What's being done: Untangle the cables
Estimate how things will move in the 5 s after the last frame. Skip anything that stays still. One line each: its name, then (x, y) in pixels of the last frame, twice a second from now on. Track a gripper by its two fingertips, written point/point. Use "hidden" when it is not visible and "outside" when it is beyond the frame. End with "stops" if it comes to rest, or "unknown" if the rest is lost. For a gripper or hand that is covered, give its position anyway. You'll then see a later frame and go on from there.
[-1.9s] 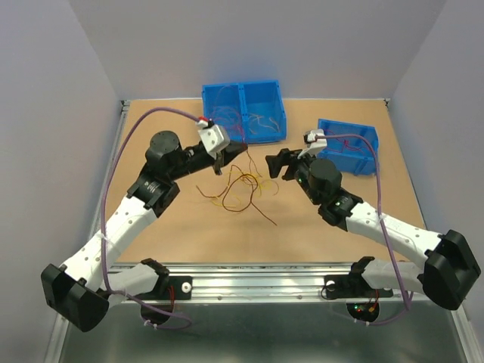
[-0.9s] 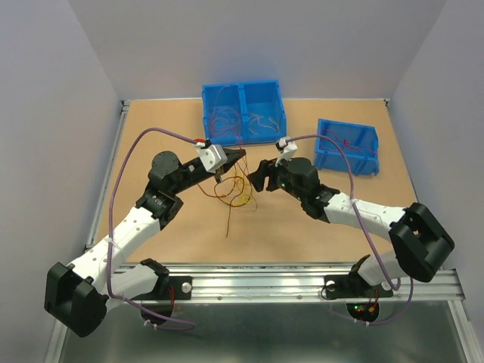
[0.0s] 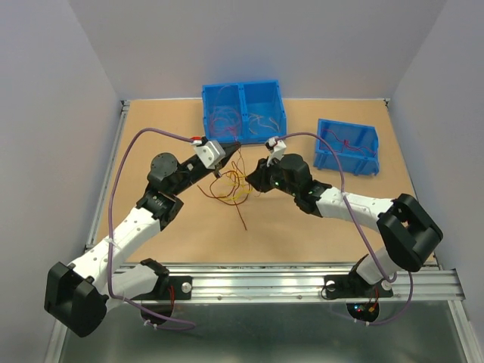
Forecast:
yellow cable: (237, 184) (241, 171) (253, 159) (247, 169) (266, 151) (319, 138) (302, 116) (311, 53) (314, 77) (378, 77) hidden
thick dark red cable: (228, 191) (227, 181) (209, 169) (177, 186) (190, 185) (255, 190) (269, 198) (286, 177) (293, 167) (320, 149) (294, 188)
thin red wire: (240, 162) (212, 142) (149, 125) (140, 140) (167, 141) (229, 158) (249, 184) (271, 202) (281, 201) (286, 200) (259, 178)
robot's left gripper: (240, 143)/(240, 143) (203, 123)/(203, 123) (111, 103)/(111, 103) (120, 103)/(120, 103) (156, 110)/(156, 110) (215, 132)/(215, 132) (255, 165)/(255, 165) (282, 203)/(282, 204) (290, 204)/(290, 204) (297, 196)/(297, 196) (231, 162)/(231, 162)
robot's right gripper: (244, 178)/(246, 178) (253, 170)/(253, 170) (277, 158)/(277, 158) (265, 162)/(265, 162) (288, 145)/(288, 145) (339, 131)/(339, 131) (317, 101)/(317, 101) outside outside outside outside

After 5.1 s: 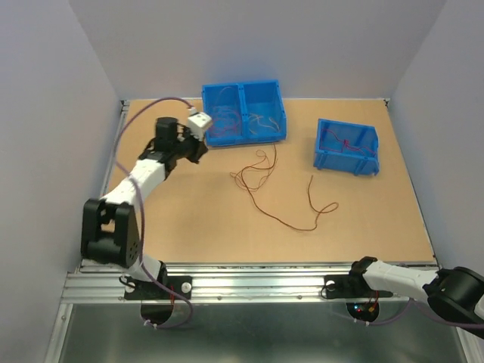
yellow cable: hidden (344, 47) (301, 57) (265, 68) (259, 69) (265, 59) (271, 60) (265, 82) (260, 102) (257, 114) (259, 119)
robot's left gripper: (209, 150)/(209, 150) (207, 161)/(207, 161) (205, 121)/(205, 121) (206, 132)/(206, 132) (205, 133)/(205, 133) (205, 133)/(205, 133) (205, 133)/(205, 133) (205, 134)/(206, 134) (205, 134)/(206, 134) (206, 134)/(207, 135) (209, 134)/(218, 140)
robot's right gripper: outside outside (306, 30)/(306, 30) (270, 56)/(270, 56) (264, 35)/(264, 35) (276, 26)/(276, 26) (285, 21)/(285, 21) (271, 56)/(271, 56) (276, 97)/(276, 97) (261, 107)/(261, 107) (261, 112)/(272, 112)

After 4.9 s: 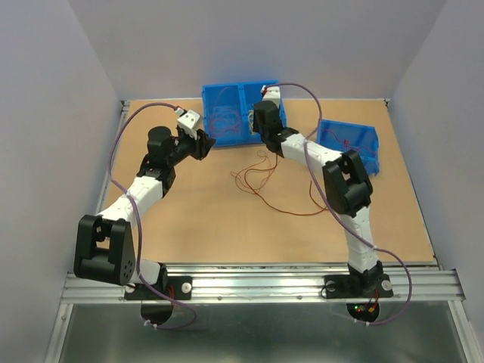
thin red wire: (253, 172) (253, 172) (253, 172) (252, 173) (250, 173) (271, 155) (259, 160) (259, 172) (254, 173) (246, 177) (243, 183)
robot's left gripper: (208, 135)/(215, 139) (223, 143)/(234, 152) (218, 146)/(232, 157) (216, 142)/(230, 153) (219, 142)/(233, 154) (227, 145)/(238, 164) (240, 155)/(250, 177) (244, 161)/(252, 182) (243, 163)/(248, 178) (243, 167)/(243, 167) (245, 168)/(245, 168)
robot's right gripper: (259, 119)/(269, 119) (260, 140)/(276, 140) (257, 179)/(269, 178) (257, 187)/(270, 187) (261, 179)/(261, 179) (276, 158)/(276, 158) (266, 168)/(266, 168) (262, 176)/(262, 176) (258, 175)/(258, 175) (258, 176)/(258, 176) (243, 185)/(259, 178)

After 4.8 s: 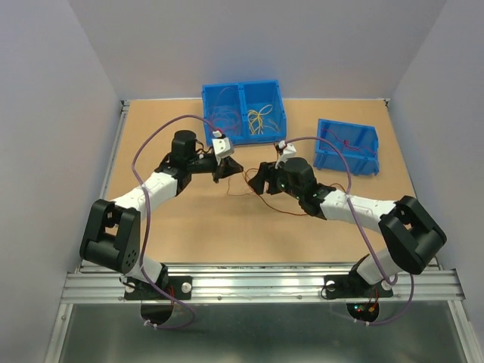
thin red wire: (244, 182) (243, 184) (244, 187) (261, 178) (300, 153) (334, 144) (347, 130) (365, 134) (369, 138) (358, 138) (352, 141)
robot's left gripper: (244, 169)/(244, 169) (246, 173)/(246, 173) (245, 174)/(245, 174) (236, 165)/(238, 172) (226, 149)/(232, 166) stops
robot's right gripper: (248, 181)/(264, 178) (238, 193)/(251, 183) (233, 199)/(243, 191) (244, 185)/(244, 185) (292, 151)/(292, 151) (333, 145)/(333, 145) (333, 134)/(333, 134) (356, 143)/(356, 143) (365, 147)/(365, 147) (367, 135)/(366, 147) (372, 127)/(372, 139)

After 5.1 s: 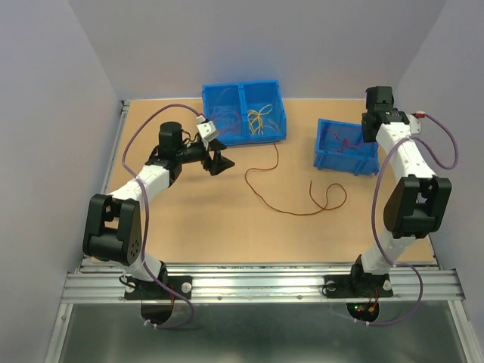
thick dark red cable: (292, 192) (292, 192) (292, 192) (292, 192) (292, 192) (281, 191) (278, 191) (275, 191) (268, 197) (266, 205) (266, 208)
robot's left gripper: (227, 147)/(235, 163) (231, 148)/(239, 165) (231, 147)/(243, 167) (237, 159)/(249, 177) (235, 161)/(247, 178) (235, 160)/(247, 177) (235, 163)/(247, 179) (237, 168)/(248, 181) (249, 178)/(249, 178) (256, 188)/(256, 188) (258, 192)/(258, 192)
robot's right gripper: (371, 124)/(372, 136) (285, 146)/(299, 152) (309, 161)/(332, 170) (316, 179)/(339, 189) (309, 192)/(330, 200) (295, 192)/(306, 195) (284, 194)/(298, 195) (284, 196)/(293, 195) (280, 198)/(280, 198) (279, 193)/(280, 192) (267, 197)/(285, 193)

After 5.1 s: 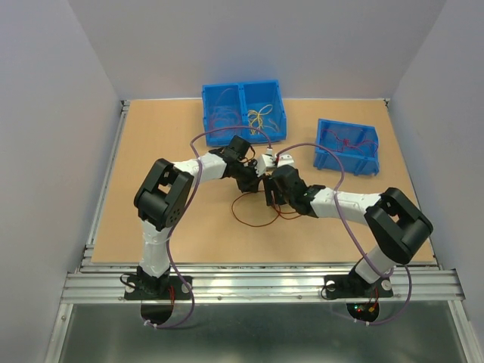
thick dark red cable: (266, 208) (265, 209) (263, 209) (262, 208) (256, 203) (260, 206) (293, 172) (337, 142) (378, 147) (366, 141) (349, 145)
robot's left gripper: (258, 192)/(258, 192) (256, 192)/(256, 192) (255, 193)/(255, 193) (254, 191)/(254, 191) (250, 186)/(250, 186) (231, 156)/(234, 162) (218, 142)/(225, 151) (218, 141)/(225, 150) (220, 144)/(227, 153) stops
robot's right gripper: (266, 197)/(283, 193) (264, 194)/(272, 192) (265, 198)/(283, 193) (265, 207)/(282, 202) (265, 201)/(265, 201) (271, 199)/(271, 199) (305, 169)/(305, 169) (362, 128)/(362, 128) (390, 136)/(390, 136) (372, 136)/(372, 136) (351, 138)/(351, 138)

